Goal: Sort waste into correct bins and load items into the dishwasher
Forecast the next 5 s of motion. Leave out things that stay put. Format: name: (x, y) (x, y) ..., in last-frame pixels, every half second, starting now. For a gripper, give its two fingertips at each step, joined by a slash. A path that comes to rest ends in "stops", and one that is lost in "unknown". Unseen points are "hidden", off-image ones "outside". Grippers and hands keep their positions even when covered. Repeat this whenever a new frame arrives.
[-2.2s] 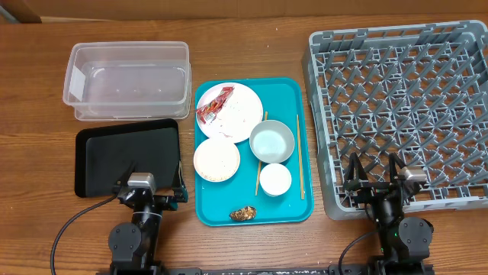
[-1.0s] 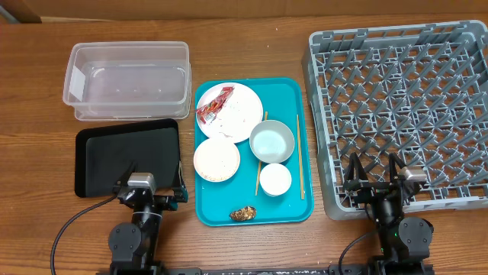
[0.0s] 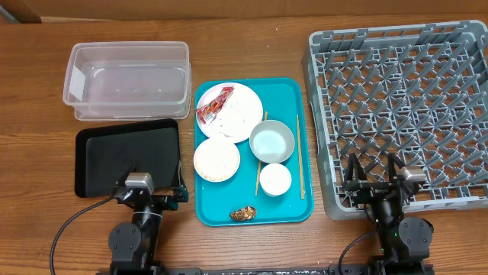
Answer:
red snack wrapper: (214, 105) (214, 105) (214, 105) (214, 105) hidden hidden hidden hidden hidden (161, 82) (161, 82)
robot's left gripper: (139, 162)/(178, 162) (143, 168)/(182, 168) (148, 143)/(188, 143) (149, 122)/(188, 124) (200, 85)/(232, 103) (201, 100)/(224, 116) (207, 113)/(213, 118) (208, 93)/(208, 93) (145, 65)/(161, 65) (200, 74)/(228, 78) (231, 111)/(248, 115)
robot's right gripper: (351, 155)/(388, 154) (351, 161)/(388, 159) (352, 152)/(390, 158) (352, 156)/(390, 166) stops

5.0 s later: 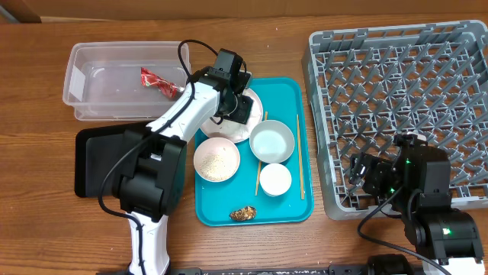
crumpled white napkin: (233, 107) (195, 99) (157, 91) (143, 95) (140, 92) (140, 92) (138, 93) (136, 95) hidden hidden (128, 93)
crumpled white napkin: (226, 120) (226, 120) (226, 120) (226, 120) (226, 120) (225, 114) (200, 101) (151, 92) (152, 95) hidden hidden
robot's left gripper: (231, 111)/(248, 115) (226, 102)/(227, 102) (154, 62)/(157, 62) (157, 68)/(184, 67) (222, 99)/(247, 105) (228, 119)/(229, 120) (183, 67)/(186, 67) (132, 73)/(162, 71) (161, 107)/(197, 101) (176, 130)/(210, 122) (183, 154)/(222, 153)

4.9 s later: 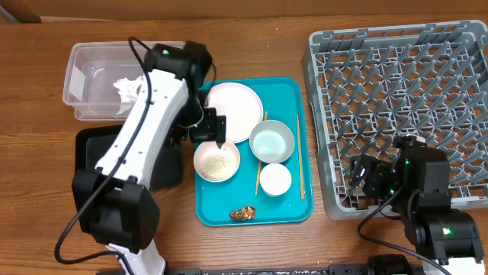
white cup: (275, 180) (275, 180) (274, 180) (273, 180) (282, 146) (296, 89) (302, 93) (310, 102) (313, 105) (309, 110) (324, 116)
robot's left gripper: (183, 149)/(220, 146) (218, 147)/(259, 157) (242, 162)/(268, 169) (259, 176)/(259, 176) (268, 143)/(268, 143) (280, 91)/(280, 91) (285, 96)/(285, 96) (295, 105)/(295, 105) (296, 106)/(296, 106) (294, 106)/(295, 105) (252, 128)/(260, 126)
robot's right gripper: (351, 161)/(390, 171) (351, 161)/(390, 171) (351, 161)/(390, 171) (351, 161)/(390, 171) (364, 151)/(402, 166) (318, 123)/(344, 115) (304, 129)/(320, 104) (303, 127)/(318, 96) (305, 123)/(317, 98) (306, 122)/(315, 103) (309, 135)/(322, 130)

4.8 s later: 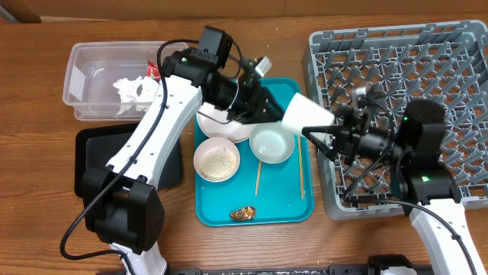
white cup: (307, 117) (348, 114) (426, 135) (467, 151) (458, 155) stops
grey bowl: (271, 141) (271, 141) (271, 141) (271, 141) (271, 141) (271, 141) (271, 141) (271, 141) (272, 143) (275, 140) (303, 109)
robot's left gripper: (278, 118)/(285, 116) (208, 129)/(217, 128) (165, 123)/(175, 121) (162, 123)/(174, 121) (162, 123)/(174, 121) (154, 125)/(182, 119) (149, 125)/(188, 117) stops
robot's right gripper: (304, 130)/(314, 118) (348, 120)/(368, 124) (464, 122)/(486, 143) (462, 147)/(482, 168) (445, 136)/(473, 169) (413, 116)/(437, 145) (311, 115)/(343, 118) (273, 146)/(307, 148) (278, 152)/(300, 155) (293, 163)/(293, 163) (322, 111)/(322, 111)

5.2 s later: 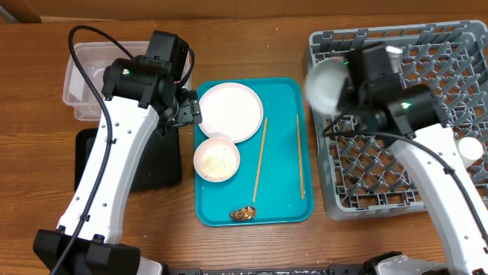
grey bowl: (329, 86) (391, 53) hidden hidden hidden hidden hidden hidden hidden hidden hidden
pink bowl: (217, 160) (217, 160) (217, 160) (217, 160) (217, 160) (217, 160) (217, 160) (217, 160) (217, 160) (216, 161) (206, 139)
white rice: (217, 164) (217, 164) (217, 164) (217, 164) (217, 164) (217, 164) (217, 164) (217, 164) (217, 164) (217, 166) (207, 145)
robot's left gripper: (148, 124)/(189, 116) (149, 121)/(189, 113) (150, 120)/(190, 112) (150, 120)/(190, 111) (150, 120)/(190, 112) (151, 122)/(194, 113) (184, 135)/(223, 129) (218, 157)/(254, 160) (232, 167)/(242, 169) (236, 168)/(237, 168) (226, 139)/(226, 139)
robot's right gripper: (365, 95)/(365, 95) (473, 53)/(474, 53) outside (486, 92)/(486, 92) (444, 96)/(460, 100) (409, 85)/(448, 103) (367, 123)/(406, 140) stops

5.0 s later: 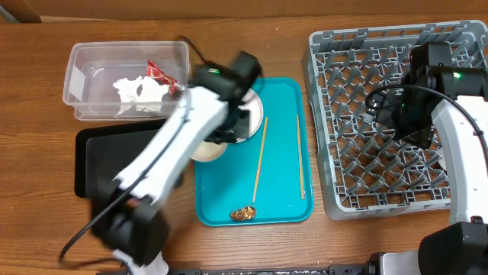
pink bowl: (206, 139) (165, 128) (150, 143) (147, 141) (147, 135) (146, 133) (146, 127) (149, 129) (177, 131) (205, 133) (241, 152)
white rice: (207, 145) (165, 134) (144, 158) (138, 169) (142, 168) (144, 167) (146, 163) stops
robot's left gripper: (226, 139)/(226, 139) (184, 123)/(184, 123) (153, 137)/(153, 137) (151, 139)/(151, 139) (151, 137)/(151, 137) (150, 134)/(150, 134) (148, 128)/(148, 128) (151, 131)/(151, 131) (152, 132)/(152, 132) (211, 136)/(211, 136) (268, 168)/(268, 168)

